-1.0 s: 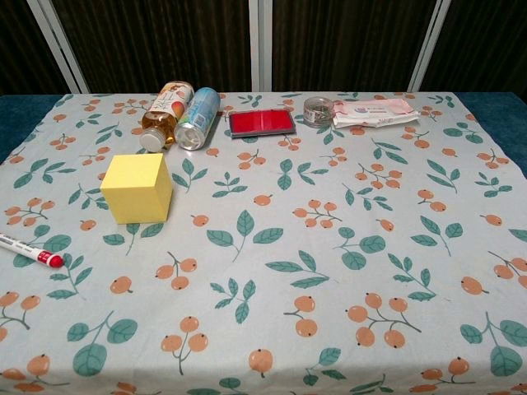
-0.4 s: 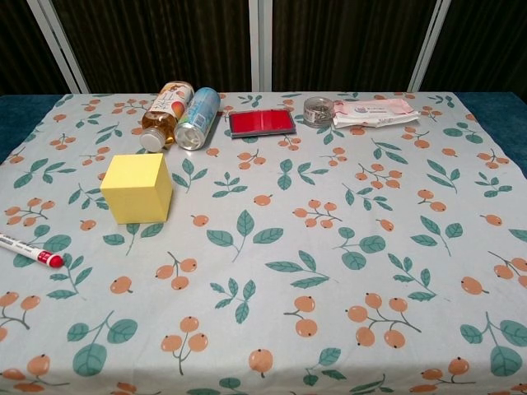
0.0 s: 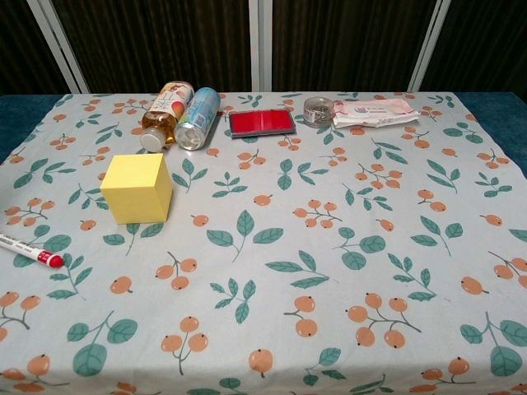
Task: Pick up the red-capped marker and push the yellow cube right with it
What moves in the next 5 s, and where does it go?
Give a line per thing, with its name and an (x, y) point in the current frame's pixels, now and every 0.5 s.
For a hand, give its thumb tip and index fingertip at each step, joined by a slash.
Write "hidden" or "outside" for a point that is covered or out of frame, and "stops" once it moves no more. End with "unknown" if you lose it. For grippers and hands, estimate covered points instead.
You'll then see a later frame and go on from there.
red-capped white marker: (12, 244) (12, 244) (12, 244) (12, 244) (11, 239) (10, 217) (37, 194) (94, 190) (147, 193) (126, 197) (173, 197)
yellow cube: (137, 188) (137, 188) (137, 188) (137, 188) (137, 188) (137, 188) (138, 188) (159, 191) (212, 196) (208, 198) (241, 193)
five-fingered robot hand: outside (0, 235)/(2, 211) (0, 245)/(16, 221) (4, 251)/(11, 231) (3, 245)/(4, 229) (0, 224)/(0, 208) (24, 202)/(21, 187) (79, 198)/(72, 184) (128, 200)/(123, 186) (108, 205)/(103, 190) (153, 204)/(148, 190)

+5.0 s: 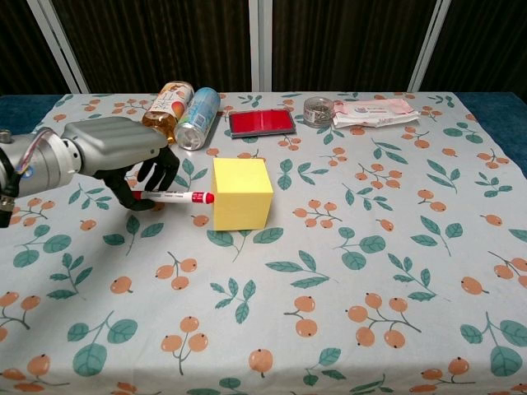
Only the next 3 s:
red-capped white marker: (173, 197) (204, 188) (240, 170) (219, 166) (135, 161) (131, 185) (133, 187)
yellow cube: (241, 193) (277, 185) (307, 173) (287, 179) stops
five-fingered robot hand: (153, 204)/(148, 190) (192, 194)/(185, 180) (228, 178)/(220, 165) (208, 176)/(200, 163) (123, 171)/(117, 157) (90, 180)/(96, 159) (21, 154)/(23, 103)

